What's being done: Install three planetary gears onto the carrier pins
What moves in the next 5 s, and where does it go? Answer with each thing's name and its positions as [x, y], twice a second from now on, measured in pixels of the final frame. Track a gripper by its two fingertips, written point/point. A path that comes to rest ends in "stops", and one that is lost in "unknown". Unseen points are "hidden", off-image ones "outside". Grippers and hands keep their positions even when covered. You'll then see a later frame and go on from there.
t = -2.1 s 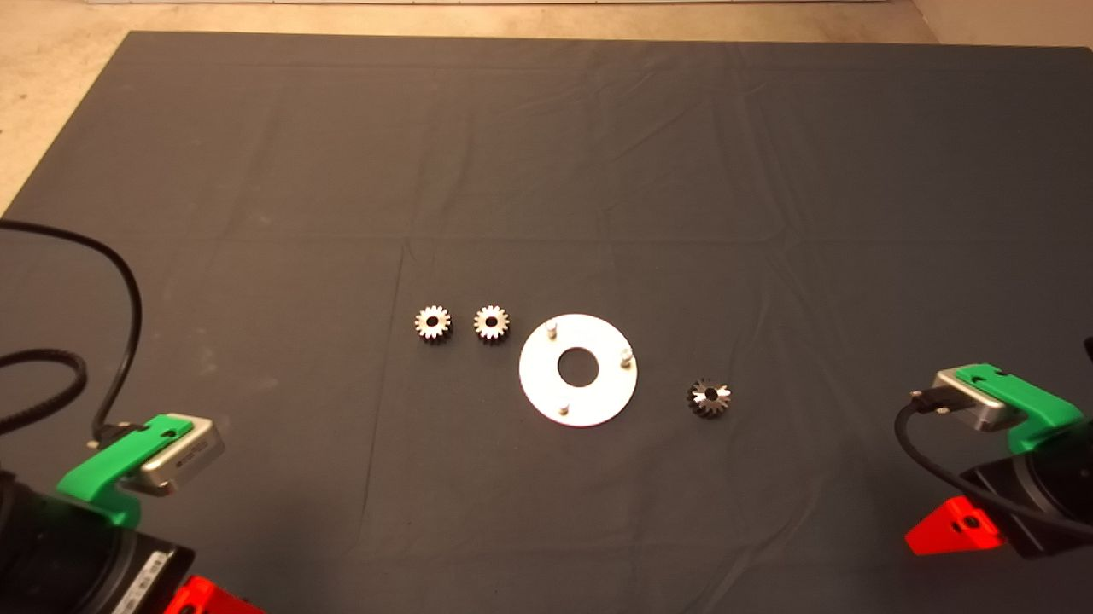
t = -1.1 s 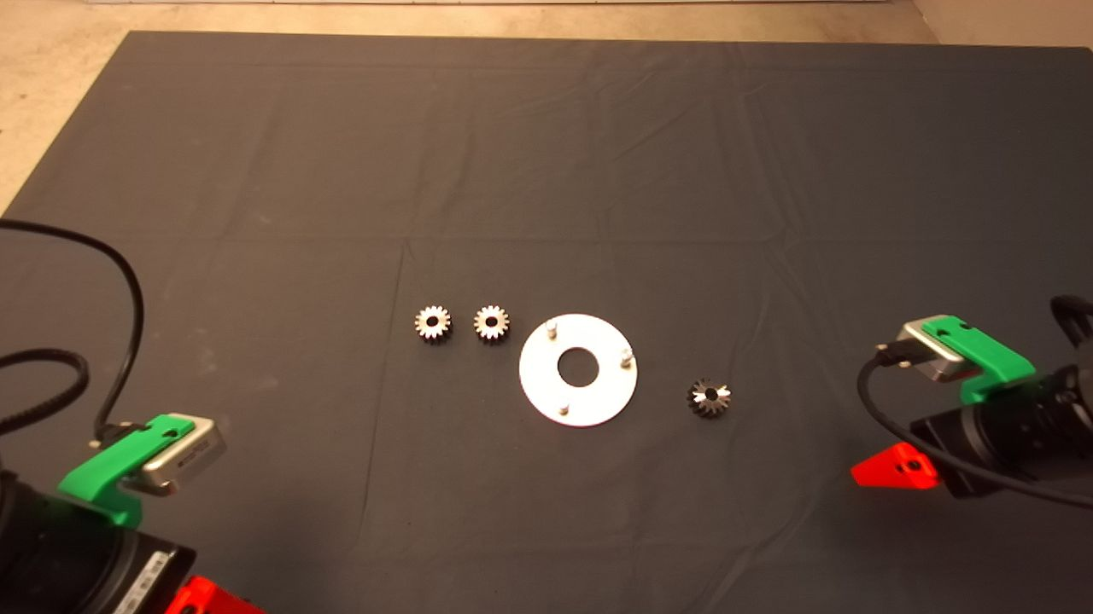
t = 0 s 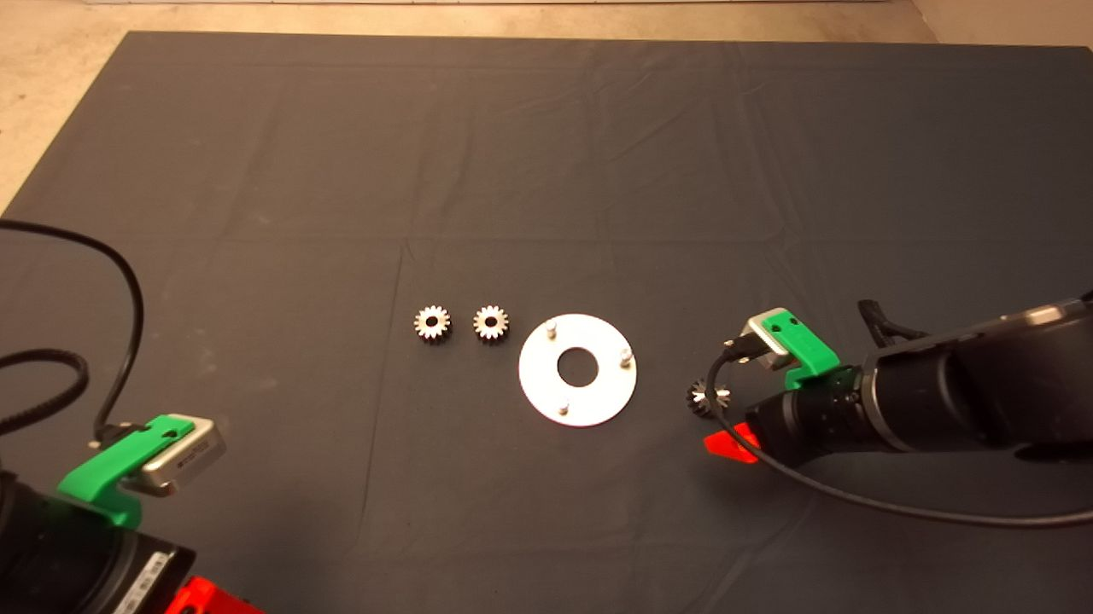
robot's right gripper: [712, 437]/[779, 408] [690, 423]/[756, 397] [688, 409]/[754, 384] [689, 415]/[753, 390] [690, 416]/[752, 392] [695, 411]/[750, 390] [699, 412]/[745, 394] [696, 412]/[739, 395] [691, 406]/[729, 391] stops

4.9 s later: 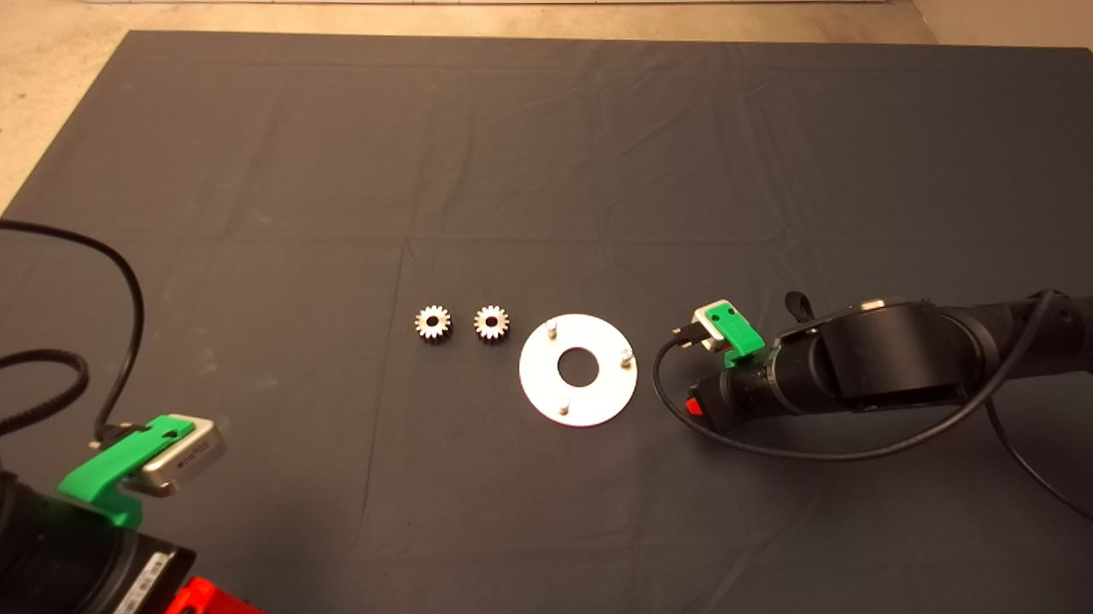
small metal gear: [709, 397] [708, 398] [705, 408] [695, 388] [665, 374] [639, 361] [632, 353] stops
robot's right gripper: [694, 401]/[721, 390] [695, 403]/[720, 392] [693, 414]/[717, 404] [693, 383]/[717, 371] [663, 374]/[687, 361] [628, 366]/[652, 353] [624, 353]/[648, 343] stops

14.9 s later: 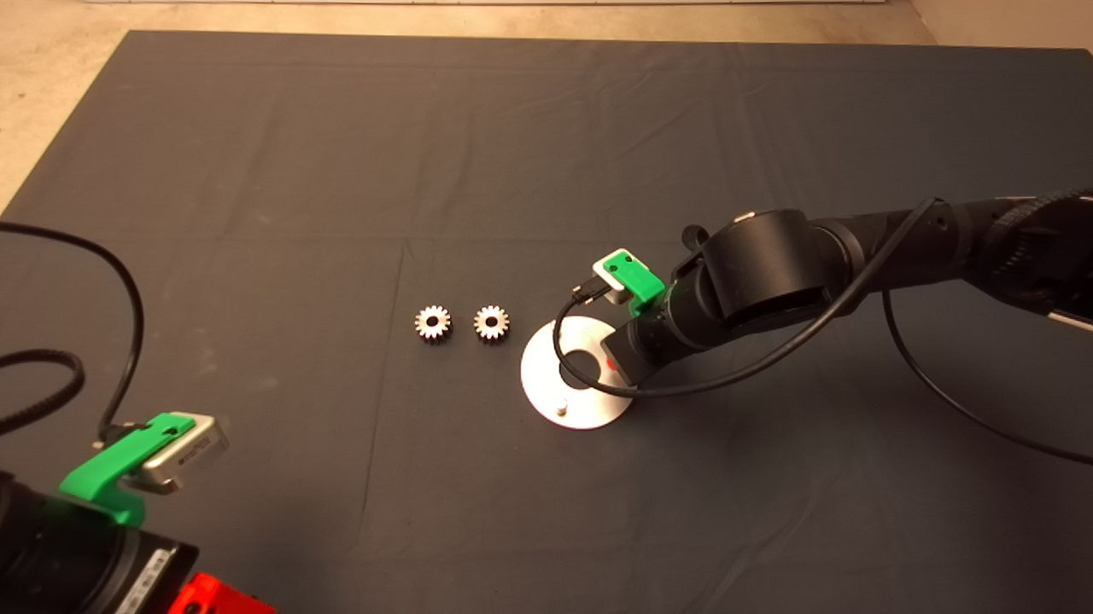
small metal gear: [623, 356] [623, 356] [625, 356] [628, 363] [639, 380] stops
robot's right gripper: [619, 360]/[640, 346] [620, 362]/[641, 349] [622, 364]/[643, 351] [625, 370]/[646, 356] [634, 387]/[654, 372] stops

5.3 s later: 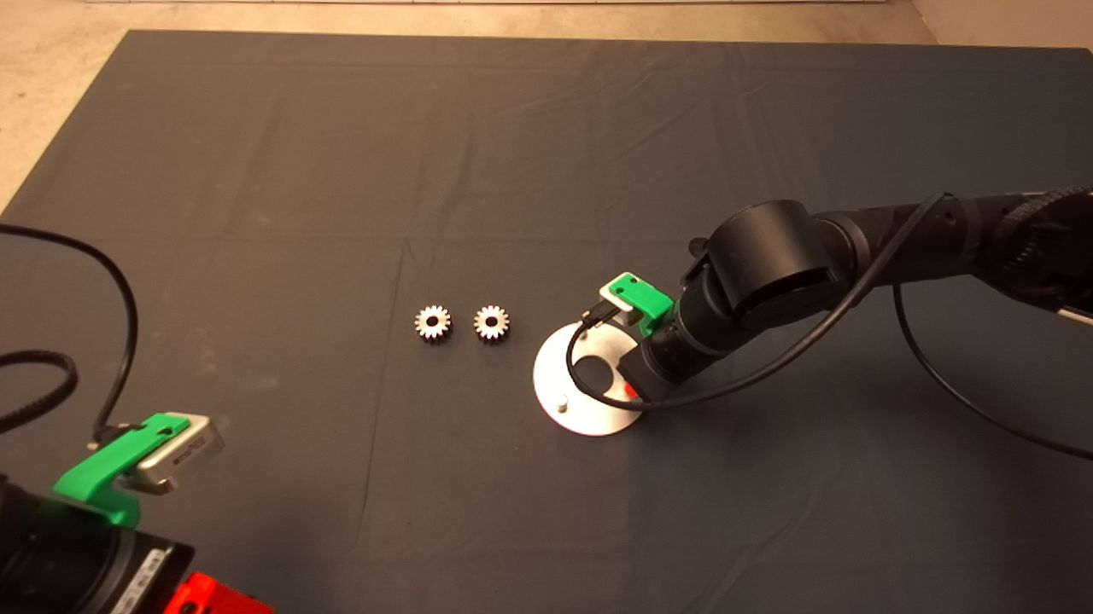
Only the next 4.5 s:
robot's left gripper: [153, 594]/outside [153, 594]/outside [153, 594]/outside [153, 594]/outside [154, 594]/outside [162, 590]/outside [173, 579]/outside [212, 484]/[298, 534] [253, 379]/[332, 438] [312, 351]/[379, 404]
robot's right gripper: [633, 387]/[654, 370] [632, 389]/[656, 370] [632, 389]/[658, 369] [632, 386]/[658, 366] [636, 320]/[672, 294] [781, 266]/[825, 251] [896, 405]/[946, 389] [958, 429]/[1017, 420] [971, 405]/[1032, 397] [980, 399]/[1042, 390]

